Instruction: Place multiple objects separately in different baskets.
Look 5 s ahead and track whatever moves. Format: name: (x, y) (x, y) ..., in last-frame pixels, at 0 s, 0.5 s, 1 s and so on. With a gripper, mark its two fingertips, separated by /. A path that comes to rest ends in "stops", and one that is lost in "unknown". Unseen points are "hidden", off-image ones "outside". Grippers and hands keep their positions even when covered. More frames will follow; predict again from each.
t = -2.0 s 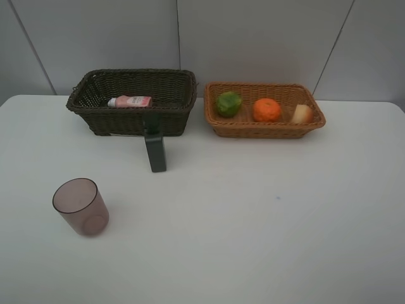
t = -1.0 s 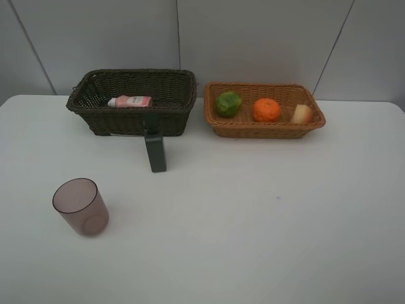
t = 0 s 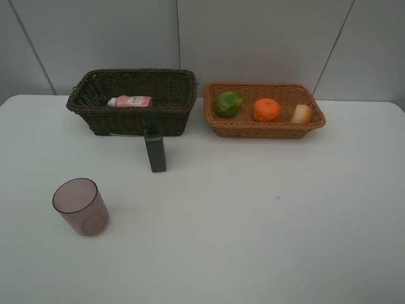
translucent pink cup: (81, 207) (81, 207) (81, 207) (81, 207) (81, 207) (81, 207) (78, 202) (77, 201) (86, 193) (90, 130) (100, 72)
black robot gripper: outside (25, 209)/(35, 200) (54, 199)/(62, 191) (66, 202)/(74, 193) (72, 206)/(79, 195) (77, 209)/(84, 196) (76, 207)/(81, 193) (75, 206)/(80, 192) (82, 193)/(91, 185) (78, 124)/(86, 118) (83, 66)/(90, 60)

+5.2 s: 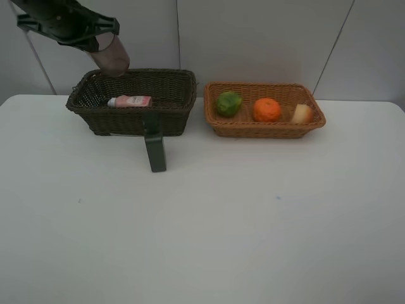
translucent pink cup: (109, 55) (145, 78) (167, 96) (166, 101) stops
black robot gripper: (92, 52)/(99, 46) (132, 76)/(138, 71) (156, 100)/(162, 95) (146, 102)/(162, 96) (114, 83)/(153, 81) (100, 85)/(141, 81) (92, 107)/(137, 100) (99, 120)/(146, 114) (120, 122)/(167, 120) (131, 131)/(175, 128) (135, 143)/(174, 141)

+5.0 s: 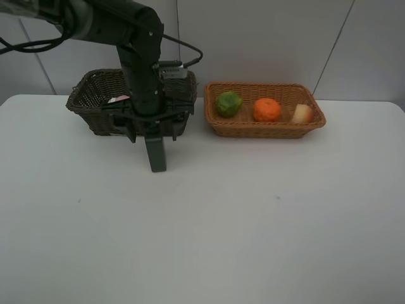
dark rectangular bottle: (154, 143) (156, 143) (156, 143) (156, 138) (135, 105) (120, 71) (123, 62) (129, 84) (138, 94) (139, 96) (140, 99)
black robot gripper: (134, 143)/(175, 141) (146, 147)/(167, 146) (146, 147)/(167, 146) (145, 142)/(167, 141) (122, 101)/(147, 101) (108, 69)/(131, 71) (113, 62)/(133, 63) (120, 84)/(139, 84) (108, 83)/(125, 82) (67, 63)/(82, 65) (26, 44)/(39, 48)

